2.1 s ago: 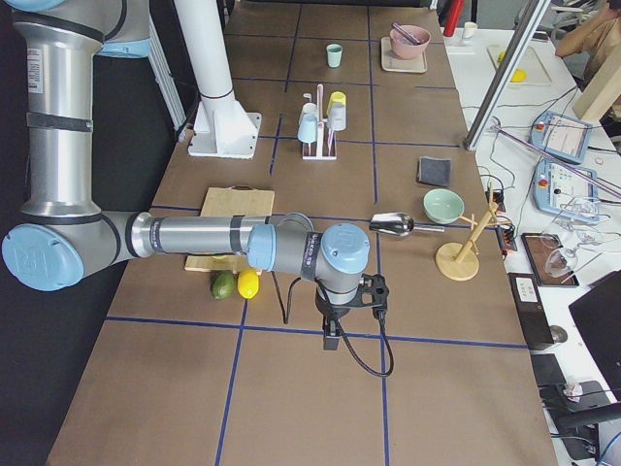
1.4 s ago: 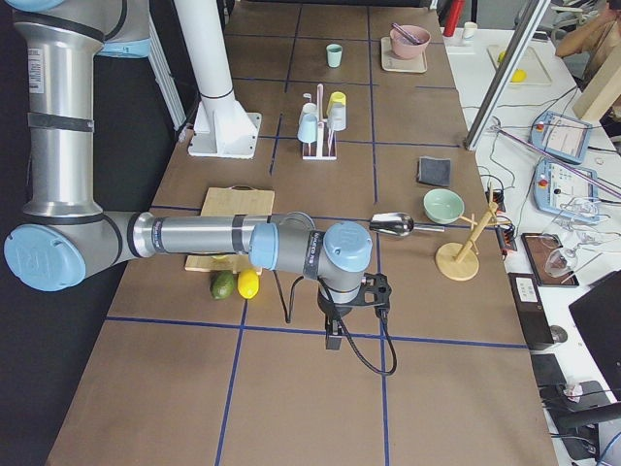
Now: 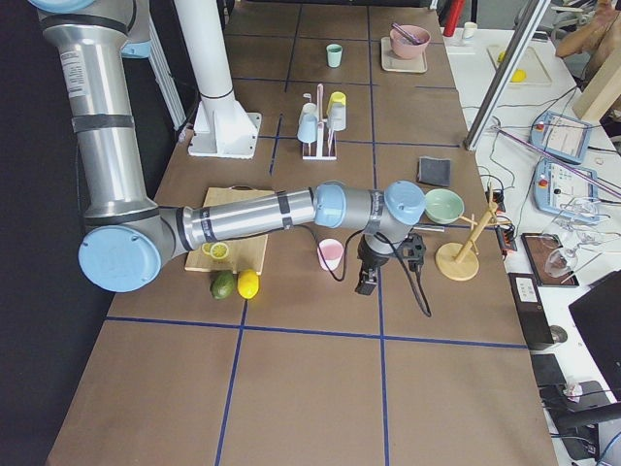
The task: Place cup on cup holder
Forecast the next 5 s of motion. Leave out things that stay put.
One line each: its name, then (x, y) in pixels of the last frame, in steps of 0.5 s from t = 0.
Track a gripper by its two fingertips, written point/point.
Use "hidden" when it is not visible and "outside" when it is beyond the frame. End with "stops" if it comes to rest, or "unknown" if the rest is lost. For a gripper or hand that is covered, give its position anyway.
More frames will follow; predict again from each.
robot's left gripper: (351, 1)/(348, 9) (359, 8)/(354, 17) (358, 27)/(352, 37) (357, 39)/(352, 49) (352, 47)/(346, 57) (347, 52)/(342, 61) (342, 56)/(336, 66) (337, 57)/(332, 67) (333, 58)/(328, 68) (329, 58)/(323, 68) (327, 57)/(322, 67)
robot's right gripper: (360, 261)/(359, 292) (381, 242)/(380, 269) (380, 247)/(378, 274) (366, 250)/(365, 276) (359, 247)/(357, 273) (349, 244)/(346, 269) (341, 244)/(338, 268) (334, 244)/(333, 269) (330, 247)/(331, 272) (327, 247)/(328, 272) (324, 248)/(326, 273)

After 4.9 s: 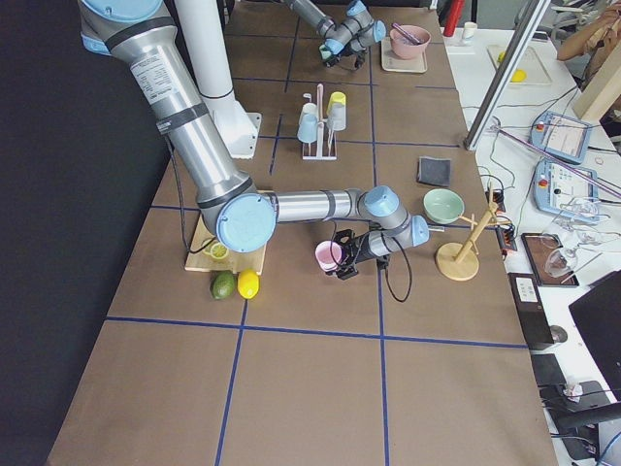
pink cup: (329, 255) (332, 254) (336, 253) (350, 246) (368, 237) (386, 228) (395, 219) (402, 210) (411, 195) (422, 176) (408, 153)
mint green cup: (328, 54) (327, 54) (326, 54) (333, 52) (342, 50) (352, 48) (358, 48) (363, 48) (356, 47) (340, 45) (328, 50)
robot's left gripper: (327, 57)/(322, 67) (326, 56)/(321, 67) (323, 58)/(320, 65) (326, 55)/(323, 61) (337, 49)/(333, 55) (352, 54)/(345, 58) (367, 58)/(356, 61) (372, 62)/(359, 64) (366, 53)/(352, 55) (351, 52)/(336, 54) (322, 55)/(306, 58)
robot's right gripper: (325, 248)/(326, 273) (323, 250)/(323, 270) (329, 249)/(330, 268) (352, 238)/(354, 258) (372, 221)/(376, 242) (386, 215)/(397, 234) (389, 210)/(405, 226) (393, 200)/(413, 211) (409, 183)/(427, 196) (418, 163)/(436, 176) (400, 131)/(417, 143)

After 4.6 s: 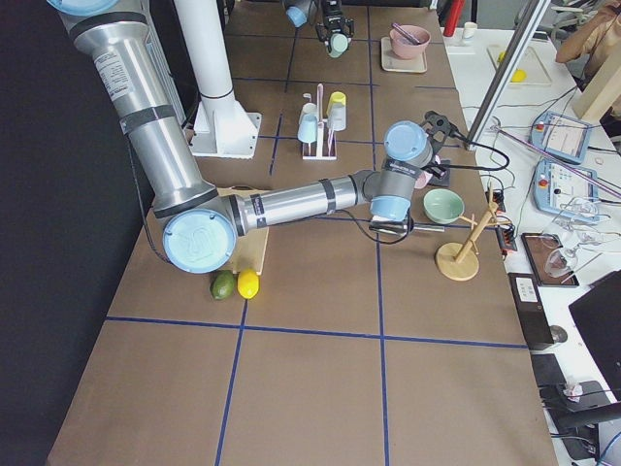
pink cup: (423, 174) (405, 149) (388, 125) (373, 104) hidden hidden hidden hidden hidden hidden hidden
mint green cup: (338, 45) (326, 51) (315, 57) (306, 64) (310, 74) (311, 81) (311, 83) (311, 85) (309, 92) (308, 101) (308, 101)
robot's left gripper: (347, 53)/(331, 56) (319, 55)/(303, 58) (308, 58)/(292, 60) (316, 68)/(300, 71) (320, 79)/(305, 83) (321, 85)/(306, 89) (321, 87)/(306, 91) (321, 89)/(306, 93) (324, 85)/(302, 90) (327, 74)/(306, 80) (333, 43)/(312, 51)
robot's right gripper: (418, 159)/(436, 172) (395, 127)/(412, 139) (370, 112)/(389, 118) (363, 93)/(382, 94) (346, 87)/(364, 88) (335, 91)/(352, 92) (330, 96)/(348, 97) (330, 97)/(347, 99) (330, 98)/(347, 100) (329, 102)/(346, 103) (327, 106)/(344, 108)

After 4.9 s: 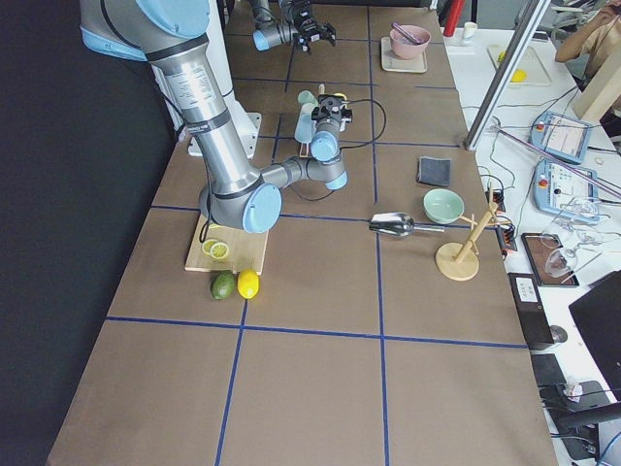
robot's left gripper: (333, 50)/(312, 57) (335, 38)/(315, 47) (342, 37)/(324, 47) (345, 36)/(330, 48) (345, 35)/(332, 46) (347, 23)/(340, 33) (347, 17)/(345, 27) (345, 2)/(345, 11) outside/(340, 3) stops
robot's right gripper: (327, 106)/(344, 107) (325, 109)/(347, 111) (335, 109)/(359, 111) (358, 105)/(381, 111) (372, 117)/(393, 128) (380, 136)/(398, 151) (381, 163)/(394, 180) (384, 182)/(394, 200) (384, 190)/(392, 209) (389, 221)/(392, 245) (367, 268)/(358, 297)

